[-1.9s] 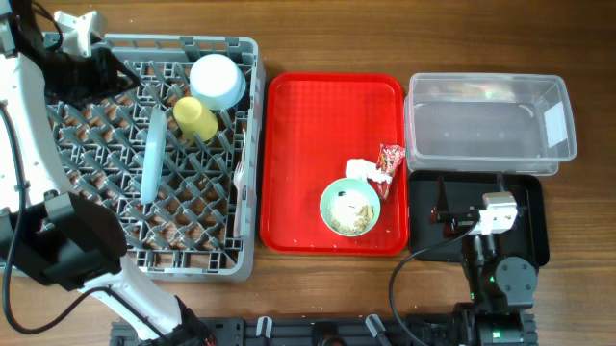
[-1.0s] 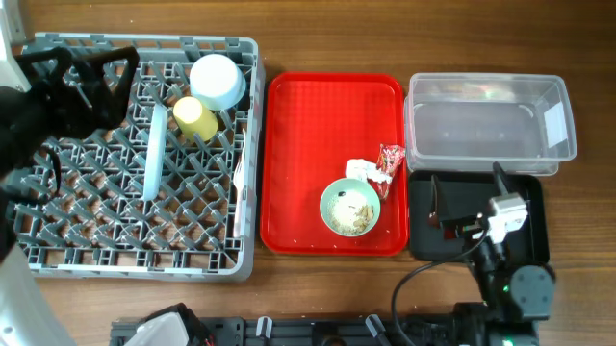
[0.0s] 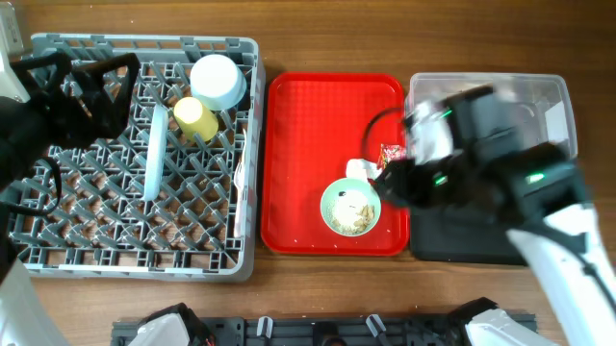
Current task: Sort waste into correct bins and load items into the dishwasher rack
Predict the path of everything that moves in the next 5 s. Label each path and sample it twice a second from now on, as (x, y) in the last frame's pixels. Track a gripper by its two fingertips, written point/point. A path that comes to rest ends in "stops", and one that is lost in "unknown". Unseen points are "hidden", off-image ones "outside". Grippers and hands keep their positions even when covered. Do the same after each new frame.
mint green bowl: (349, 207) (349, 207) (358, 206) (398, 205) (439, 204) (466, 205) (474, 204) (463, 200) (454, 198) (454, 191) (455, 186)
rice and food scraps: (350, 212) hidden hidden hidden hidden (470, 214) (480, 216) (471, 215) (467, 222) (462, 226) (459, 224)
robot's right gripper: (376, 186)/(396, 184) (313, 214)/(333, 207) (315, 211)/(320, 209) (328, 186)/(329, 186) (421, 177)/(422, 177) (446, 187)/(447, 188) (474, 190)/(474, 190) (469, 193)/(469, 193) (464, 191)/(464, 191) (459, 195)/(459, 195) (467, 184)/(467, 184)

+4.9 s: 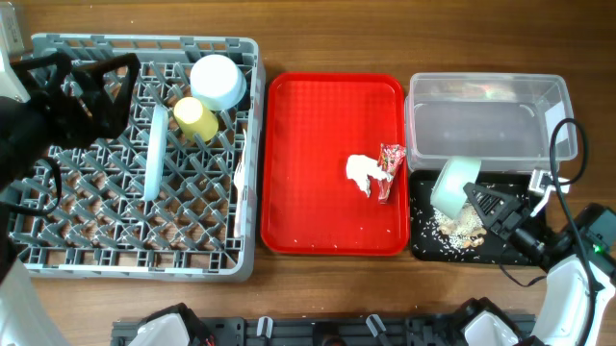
mint green bowl: (455, 186) (452, 185) (454, 182) (454, 182) (445, 187) (370, 205) (320, 218) stops
robot's right gripper: (467, 185)/(467, 185) (469, 182)/(469, 182) (473, 178)/(473, 178) (473, 177)/(473, 178) (455, 190)/(455, 190) (349, 204)/(350, 204) (287, 230)/(305, 222) (314, 175)/(353, 163) (339, 160)/(379, 150) (341, 168)/(367, 162) (355, 171)/(355, 171)

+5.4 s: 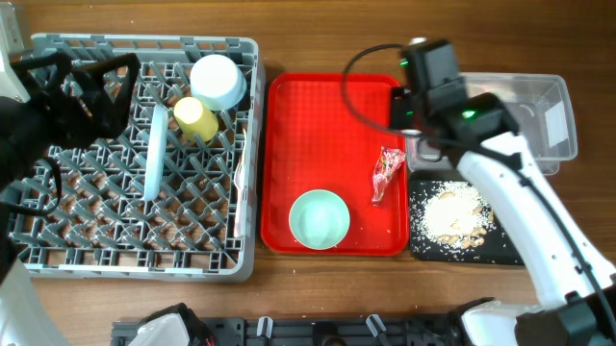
robot's right gripper: (416, 100)/(418, 100) (456, 119)/(494, 130) (436, 85)/(485, 100) (373, 147)/(390, 150) (384, 184)/(391, 187) (385, 187)/(392, 190) (385, 195)/(387, 196) (383, 196)/(383, 196) (373, 195)/(383, 197) (373, 191)/(386, 194) (375, 191)/(381, 192)

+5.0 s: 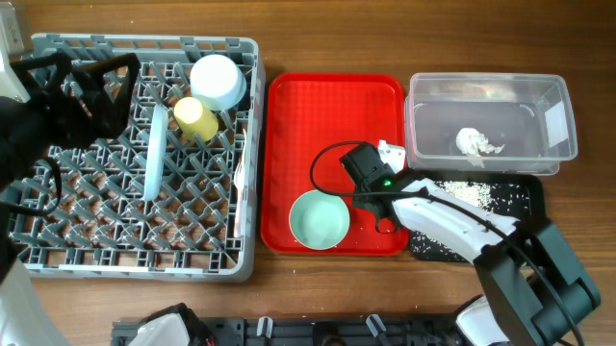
red candy wrapper: hidden (364, 135) hidden hidden (434, 126) stops
robot's left gripper: (70, 57)/(135, 60) (70, 57)/(135, 60) (70, 57)/(135, 60) (70, 57)/(135, 60) (70, 57)/(135, 60) (70, 57)/(135, 60) (70, 57)/(135, 60) (97, 100)/(148, 83) (173, 140)/(201, 131) (278, 172)/(294, 173) (345, 214)/(357, 218)
robot's right gripper: (375, 191)/(381, 192) (372, 152)/(372, 152) (456, 104)/(456, 104) (445, 108)/(485, 125) (413, 113)/(463, 109) (411, 191)/(459, 182) (405, 184)/(452, 179) (402, 176)/(447, 175) (471, 225)/(537, 212) (488, 256)/(556, 247) (488, 256)/(555, 247)

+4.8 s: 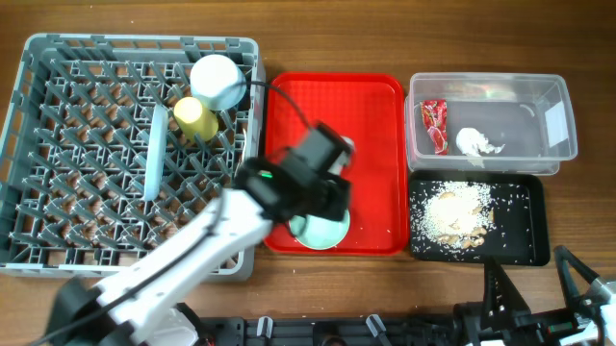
mint green bowl: (319, 219) (319, 219) (304, 217) (275, 196) (268, 199) (239, 207) (223, 213) (219, 207) (220, 198) (218, 208) (215, 224)
robot's left gripper: (336, 199)/(347, 202) (339, 220)/(351, 223) (332, 223)/(332, 223) (296, 200)/(296, 200) (276, 199)/(276, 199) (234, 200)/(234, 200) (218, 201)/(218, 201) (217, 199)/(217, 199) (216, 195)/(216, 195) (212, 199)/(212, 198) (169, 210)/(178, 193)

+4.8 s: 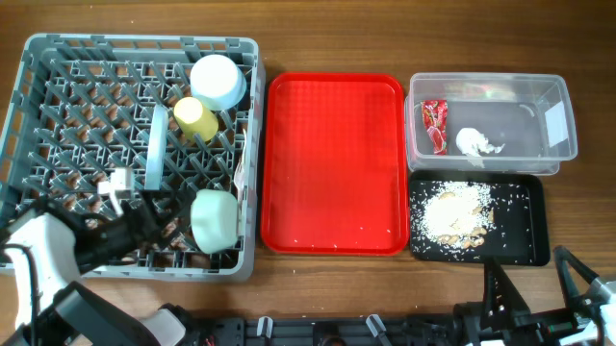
robot's left gripper: (191, 213)/(193, 195) (154, 207)/(173, 192) (151, 213)/(189, 198) (165, 196)/(207, 182) (157, 199)/(199, 180) stops
robot's right gripper: (488, 256)/(555, 247) (488, 256)/(555, 247) (488, 256)/(555, 247) (488, 256)/(555, 247) (488, 256)/(555, 247) (490, 214)/(579, 193) (453, 184)/(527, 164) (445, 170)/(502, 163) (432, 179)/(483, 173) (432, 179)/(484, 173) (449, 175)/(503, 175)

